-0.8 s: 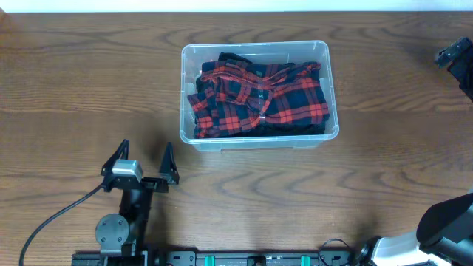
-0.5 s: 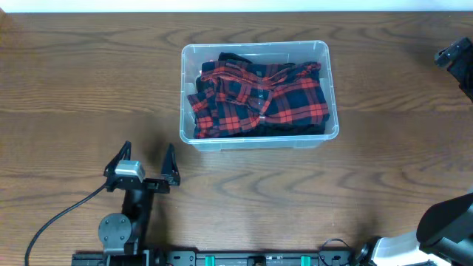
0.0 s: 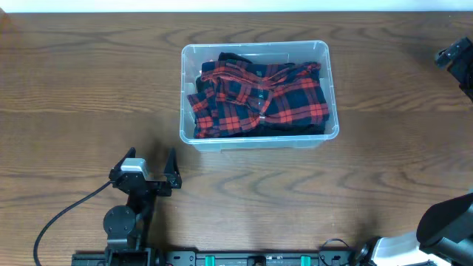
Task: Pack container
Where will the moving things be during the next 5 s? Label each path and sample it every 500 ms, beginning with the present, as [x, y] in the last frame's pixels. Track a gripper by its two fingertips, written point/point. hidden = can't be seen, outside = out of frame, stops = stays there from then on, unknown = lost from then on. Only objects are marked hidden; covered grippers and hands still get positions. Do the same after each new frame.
robot's right gripper: [440, 54]/[468, 82] [440, 54]/[468, 82] [440, 54]/[468, 82] [406, 42]/[438, 65] [339, 43]/[390, 39] [353, 92]/[404, 88] [346, 138]/[389, 137] [347, 145]/[387, 146] [342, 150]/[383, 147] stops

